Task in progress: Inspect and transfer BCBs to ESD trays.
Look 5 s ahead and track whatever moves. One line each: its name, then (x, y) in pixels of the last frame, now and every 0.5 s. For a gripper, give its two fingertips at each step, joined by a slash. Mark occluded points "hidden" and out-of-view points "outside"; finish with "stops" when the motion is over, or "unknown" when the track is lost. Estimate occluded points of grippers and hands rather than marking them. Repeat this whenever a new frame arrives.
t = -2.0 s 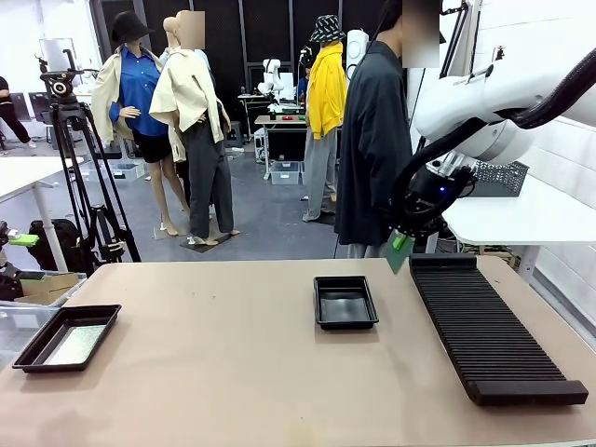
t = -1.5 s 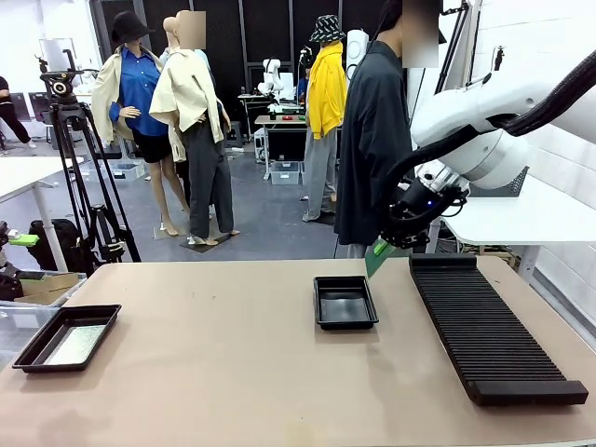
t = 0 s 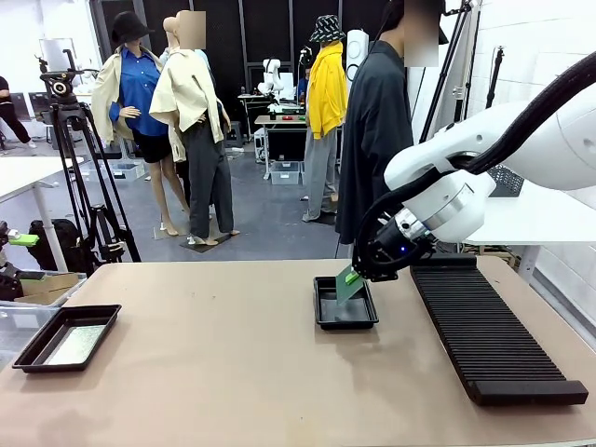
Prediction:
green circuit board: (349, 284) (346, 288) (343, 291) (341, 294) (341, 294) (341, 294) (337, 302) (343, 308) stops
robot's right gripper: (349, 283)/(348, 282) (349, 288)/(348, 287) (343, 292)/(342, 291) (339, 293)/(339, 292) (340, 293)/(339, 292) (340, 293)/(339, 292) (341, 298)/(332, 291) (356, 298)/(330, 283) (362, 288)/(330, 270) stops

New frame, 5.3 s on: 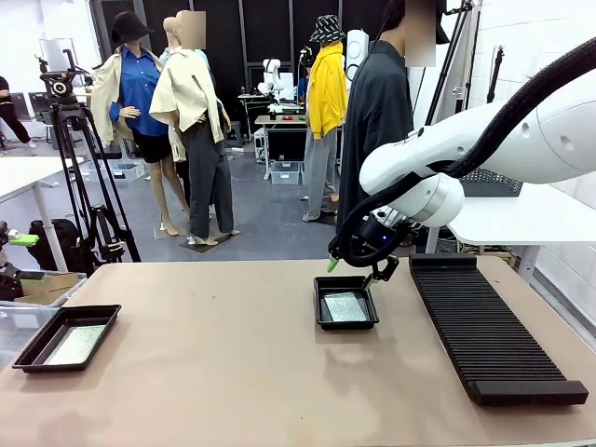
robot's left gripper: (37, 244)/(45, 277) (37, 244)/(45, 277) (37, 244)/(44, 277) (37, 244)/(44, 277) (37, 244)/(44, 277) (37, 244)/(44, 277) (68, 244)/(67, 275) (127, 243)/(116, 275) (191, 249)/(170, 279) (246, 272)/(217, 294) (288, 279)/(256, 298)
robot's right gripper: (362, 288)/(330, 271) (362, 288)/(330, 271) (373, 268)/(344, 245) (411, 252)/(389, 222) (447, 253)/(433, 216) (457, 257)/(452, 217) stops

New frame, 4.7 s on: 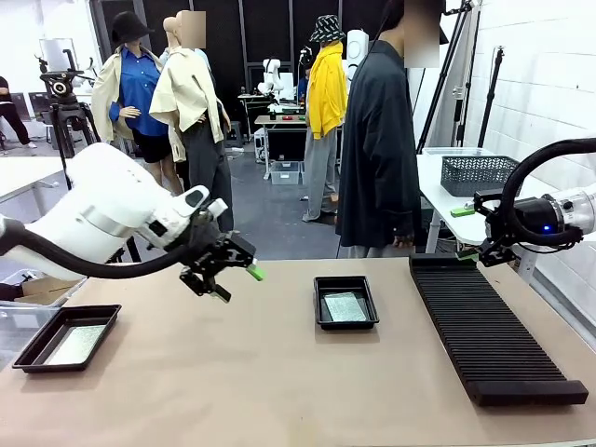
green circuit board: (345, 307) (345, 307) (345, 307) (345, 307) (345, 307) (345, 307) (345, 307) (344, 307) (343, 308) (343, 308) (323, 305)
black plastic tray: (345, 303) (345, 303) (345, 303) (345, 303) (345, 303) (345, 303) (345, 303) (344, 303) (343, 303) (343, 303) (322, 300)
robot's left gripper: (263, 277)/(233, 298) (302, 282)/(268, 298) (327, 297)/(291, 306) (341, 295)/(306, 302) (341, 294)/(306, 299) (342, 296)/(307, 301) (338, 299)/(311, 303) (327, 303)/(317, 304) (319, 304)/(318, 304) (320, 304)/(319, 304) (304, 299)/(303, 299)

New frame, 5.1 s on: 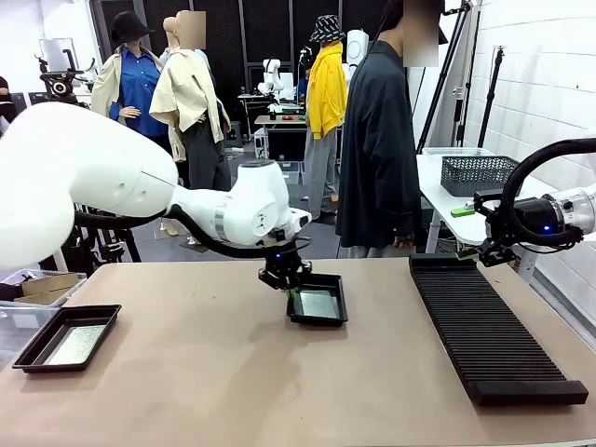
green circuit board: (318, 305) (293, 310) (270, 312) (251, 317) (227, 318) (202, 318) (177, 318) (166, 318) (161, 321) (156, 323) (156, 323)
black plastic tray: (317, 299) (291, 305) (267, 307) (246, 311) (225, 312) (203, 313) (181, 313) (168, 313) (164, 315) (159, 318) (159, 318)
robot's left gripper: (296, 298)/(295, 298) (267, 304)/(266, 305) (243, 307)/(242, 308) (224, 312)/(223, 312) (202, 313)/(201, 313) (182, 316)/(181, 317) (159, 315)/(158, 315) (145, 316)/(144, 316) (141, 316)/(140, 316) (136, 317)/(135, 317) (136, 316)/(133, 316)

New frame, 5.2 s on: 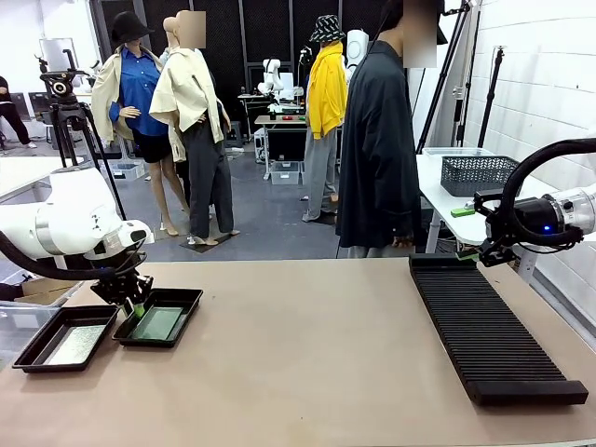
robot's left gripper: (140, 314)/(130, 314) (142, 298)/(115, 301) (142, 290)/(104, 294) (142, 290)/(104, 294) (142, 290)/(104, 294) (142, 290)/(104, 294) (139, 287)/(102, 298) (114, 263)/(84, 288) (107, 244)/(88, 281) (90, 213)/(86, 256) (85, 209)/(88, 251)

